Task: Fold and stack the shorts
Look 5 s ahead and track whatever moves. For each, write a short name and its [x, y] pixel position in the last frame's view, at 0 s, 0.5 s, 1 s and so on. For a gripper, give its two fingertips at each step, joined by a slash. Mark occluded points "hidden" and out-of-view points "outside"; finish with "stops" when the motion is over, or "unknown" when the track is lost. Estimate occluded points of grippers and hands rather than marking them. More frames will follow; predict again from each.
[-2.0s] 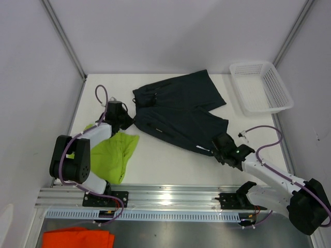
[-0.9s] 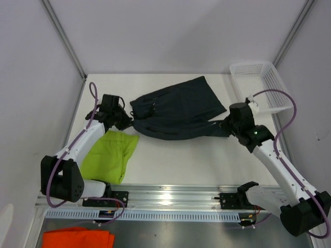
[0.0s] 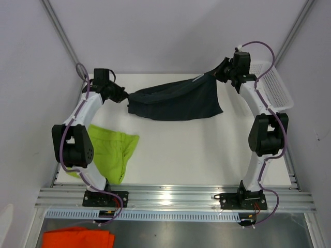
dark navy shorts: [180, 101] [179, 100] [180, 101] [182, 110] [179, 118] [177, 116] [176, 115] stops
robot's left gripper: [128, 96]/[128, 96] [129, 92]/[129, 92] [129, 108]/[129, 108] [127, 118]/[127, 118] [127, 122]/[127, 122] [124, 119]/[124, 119] [124, 115]/[124, 115] [122, 116]/[122, 116] [121, 124]/[128, 109] [114, 113]/[122, 99] [118, 114]/[127, 100]
robot's right gripper: [210, 74]/[210, 74] [209, 77]/[209, 77] [219, 90]/[219, 90] [229, 106]/[229, 106] [223, 106]/[223, 106] [215, 90]/[215, 90] [209, 86]/[209, 86] [201, 83]/[201, 83] [194, 80]/[201, 85] [197, 83]/[205, 88] [194, 90]/[200, 95]

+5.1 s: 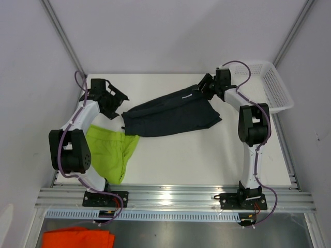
robot's left gripper: [119, 114]/[128, 100] [122, 115]/[131, 101] [123, 113]/[132, 100] [123, 113]/[132, 100] [122, 113]/[131, 100] [114, 106]/[125, 95] [139, 107]/[146, 102] [142, 110]/[142, 110] [143, 108]/[143, 108] [140, 108]/[146, 101] [131, 112]/[140, 102]
robot's right gripper: [194, 90]/[200, 95] [193, 94]/[198, 99] [195, 98]/[196, 99] [194, 92]/[194, 92] [185, 75]/[190, 83] [193, 78]/[197, 85] [199, 87]/[199, 87] [198, 91]/[198, 91] [189, 99]/[189, 99] [177, 106]/[177, 106] [189, 118]/[189, 118]

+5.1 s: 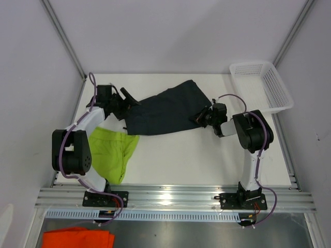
dark navy shorts: [173, 111] [190, 119] [189, 119] [188, 120] [187, 120] [187, 120] [189, 121] [192, 122] [198, 124] stops
robot's left gripper: [130, 114]/[140, 104] [130, 123]/[140, 113] [133, 129]/[144, 120] [126, 128]/[137, 119] [129, 140]/[140, 131] [137, 137]/[148, 128] [142, 138]/[153, 129] [144, 132]/[155, 124] [150, 126]/[159, 117] [150, 125]/[158, 116] [153, 122]/[155, 119]
robot's right gripper: [190, 118]/[190, 118] [198, 127]/[200, 128] [179, 110]/[181, 111] [145, 127]/[146, 128] [147, 128]/[148, 129] [161, 110]/[162, 111] [177, 120]/[179, 120] [183, 122]/[185, 123] [186, 122]/[187, 123] [177, 120]/[178, 121] [173, 127]/[175, 128]

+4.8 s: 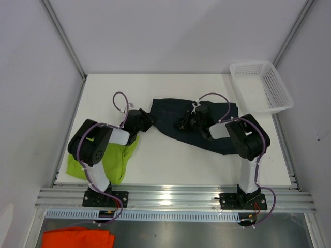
dark navy shorts: [199, 124] [198, 125] [194, 125] [189, 124] [183, 125] [179, 127] [180, 128] [185, 127] [190, 125] stops
robot's left gripper: [153, 122]/[157, 118] [153, 119]/[154, 119] [149, 115]/[150, 115] [147, 116]/[147, 115] [146, 111]/[146, 111] [146, 109]/[147, 109] [154, 106]/[155, 106] [145, 108]/[145, 108] [142, 124]/[152, 120] [144, 130]/[154, 124] [141, 128]/[150, 121]
robot's right gripper: [174, 125]/[176, 126] [173, 128]/[174, 129] [174, 126]/[175, 126] [183, 126]/[184, 127] [177, 130]/[177, 130] [169, 130]/[169, 130] [164, 129]/[164, 129] [180, 132]/[180, 132] [188, 131]/[188, 131] [181, 126]/[182, 127] [169, 122]/[171, 123]

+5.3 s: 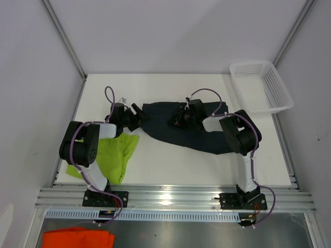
dark navy shorts: [192, 126] [190, 131] [190, 132] [192, 134] [189, 132] [183, 130] [178, 132] [175, 134] [176, 135] stops
robot's left gripper: [142, 124]/[150, 117] [144, 116]/[150, 109] [145, 116]/[149, 113] [147, 118]/[148, 117] [146, 111]/[146, 111] [150, 107]/[150, 107] [157, 109]/[157, 109] [162, 110]/[162, 110] [170, 108]/[170, 108] [169, 110]/[169, 110] [173, 113]/[173, 113]
robot's right gripper: [168, 124]/[170, 124] [167, 124]/[169, 125] [168, 124]/[170, 125] [171, 127]/[173, 127] [187, 131]/[189, 132] [180, 130]/[180, 130] [166, 131]/[166, 131] [164, 130]/[164, 130] [163, 129]/[163, 129] [173, 114]/[175, 116] [202, 133]/[206, 136]

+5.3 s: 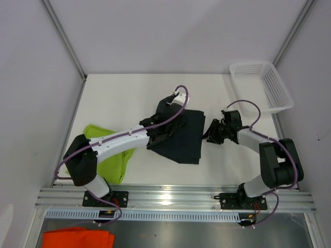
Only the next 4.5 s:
robot's left gripper: [176, 114]/[176, 114] [186, 124]/[186, 124] [190, 135]/[190, 135] [188, 133]/[188, 133] [191, 129]/[191, 129] [185, 133]/[202, 135] [173, 121]/[191, 120] [157, 119]/[174, 117] [154, 116]/[171, 115] [144, 114]/[162, 113]
robot's right gripper: [202, 138]/[206, 140] [201, 138]/[205, 140] [202, 138]/[204, 139] [202, 138]/[204, 139] [202, 139]/[203, 139] [201, 139]/[202, 139] [205, 138]/[207, 139] [205, 135]/[217, 142] [183, 151]/[193, 164] [175, 152]/[182, 166]

